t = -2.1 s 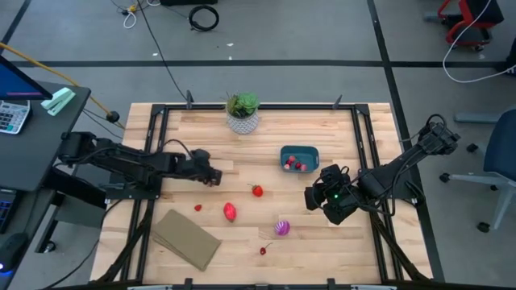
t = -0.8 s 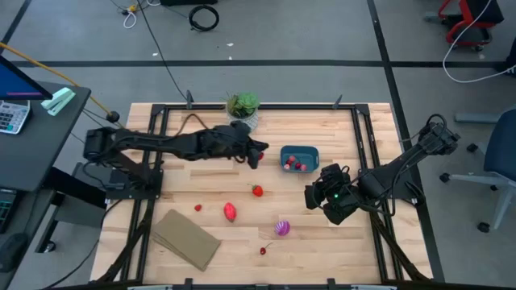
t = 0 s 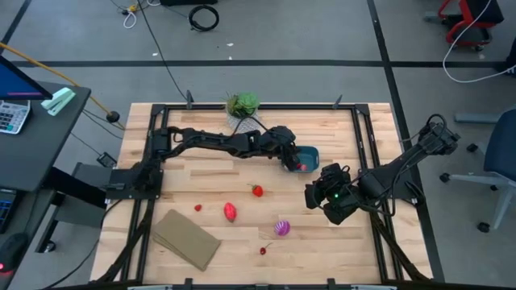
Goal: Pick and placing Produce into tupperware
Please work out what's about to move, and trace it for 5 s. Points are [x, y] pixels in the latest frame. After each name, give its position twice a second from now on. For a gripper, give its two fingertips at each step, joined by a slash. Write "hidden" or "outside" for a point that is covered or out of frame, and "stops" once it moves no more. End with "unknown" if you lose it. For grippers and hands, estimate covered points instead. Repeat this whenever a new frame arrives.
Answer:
robot's left gripper: [300, 149]/[300, 149] [296, 151]/[296, 151] [294, 150]/[295, 152] [298, 153]/[299, 155] [282, 154]/[284, 157] [262, 168]/[263, 170] [258, 166]/[258, 167] [232, 157]/[232, 157] [207, 147]/[207, 147] [193, 138]/[194, 138] [191, 137]/[191, 137]
robot's right gripper: [306, 185]/[313, 182] [306, 186]/[313, 182] [306, 186]/[313, 182] [307, 190]/[314, 186] [308, 193]/[315, 190] [308, 193]/[315, 190] [308, 194]/[314, 191] [292, 202]/[297, 195] [258, 196]/[262, 188] [249, 190]/[253, 183] [249, 187]/[253, 179]

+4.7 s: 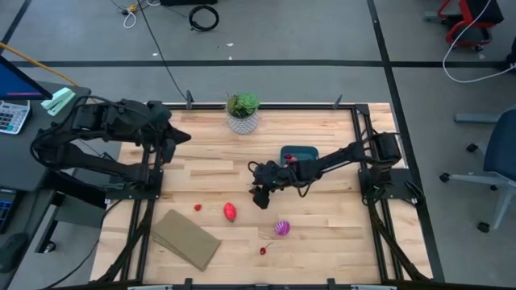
robot's right gripper: [249, 192]/[252, 185] [250, 189]/[253, 182] [251, 192]/[254, 186] [255, 190]/[259, 185] [259, 191]/[264, 186] [263, 190]/[263, 189] [277, 162]/[278, 162] [312, 138]/[312, 138] [306, 150]/[306, 150] [305, 155]/[305, 154] [299, 157]/[303, 155]

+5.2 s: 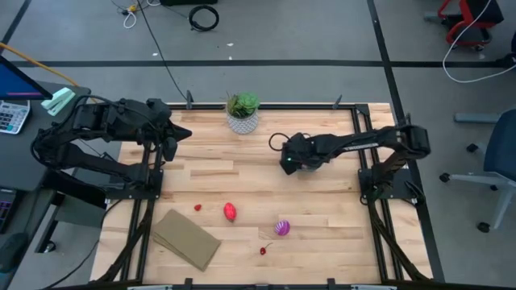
robot's right gripper: [295, 157]/[300, 153] [287, 192]/[290, 185] [287, 225]/[297, 217] [280, 232]/[291, 225] [279, 231]/[291, 225] [276, 233]/[287, 227] [275, 234]/[286, 227] [274, 230]/[283, 224] [275, 230]/[283, 225] [281, 194]/[290, 190] [305, 154]/[315, 150]

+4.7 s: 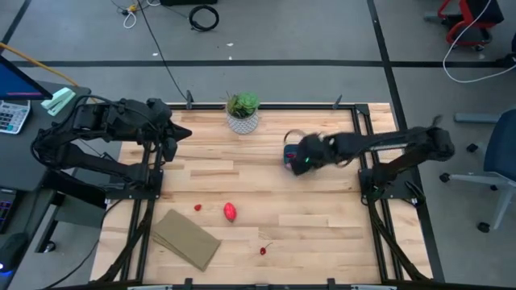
robot's left gripper: [192, 132]/[192, 133] [192, 133]/[192, 133] [192, 132]/[192, 133] [192, 132]/[192, 133] [195, 152]/[195, 153] [211, 182]/[216, 187] [218, 207]/[227, 213] [228, 215]/[240, 214] [225, 215]/[236, 213] [224, 203]/[235, 202] [237, 204]/[246, 205]
robot's right gripper: [299, 165]/[308, 162] [304, 160]/[314, 155] [303, 167]/[314, 160] [302, 163]/[313, 156] [282, 198]/[288, 189] [276, 212]/[285, 205] [277, 213]/[285, 206] [278, 214]/[284, 204] stops

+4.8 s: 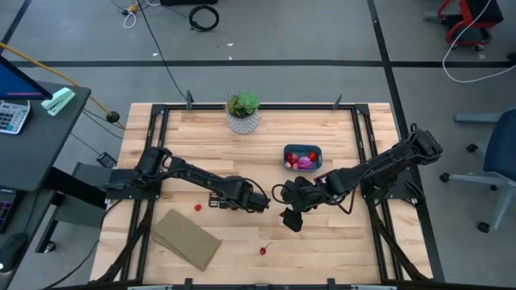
pink-red oval fruit: hidden hidden hidden hidden hidden [268, 188] hidden hidden [296, 162] [297, 151] [295, 156]
robot's left gripper: [230, 203]/[240, 203] [246, 205]/[253, 206] [246, 197]/[255, 201] [255, 191]/[264, 203] [265, 182]/[275, 193] [267, 179]/[278, 188] [267, 180]/[279, 188] [270, 180]/[279, 186] [283, 176]/[291, 181] [297, 145]/[304, 150] [297, 156]/[305, 162]
robot's right gripper: [280, 216]/[284, 204] [284, 220]/[288, 209] [291, 218]/[296, 207] [290, 216]/[295, 204] [289, 212]/[294, 201] [288, 209]/[293, 198] [289, 209]/[294, 198] [289, 207]/[294, 196] [314, 214]/[319, 203] [329, 212]/[335, 202] [327, 203]/[333, 193]

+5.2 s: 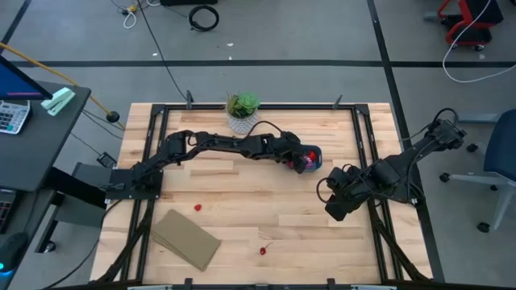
robot's left gripper: [296, 153]/[305, 160] [299, 146]/[306, 151] [261, 180]/[267, 186] [214, 209]/[218, 218] [194, 211]/[201, 219] [185, 203]/[193, 210] [192, 202]/[201, 209] [195, 202]/[204, 209] [193, 204]/[202, 210] [199, 207]/[207, 213] [200, 208]/[206, 211]
robot's right gripper: [327, 203]/[333, 193] [327, 202]/[333, 193] [326, 201]/[332, 191] [324, 198]/[330, 187] [324, 198]/[330, 187] [323, 198]/[329, 188] [322, 195]/[328, 185] stops

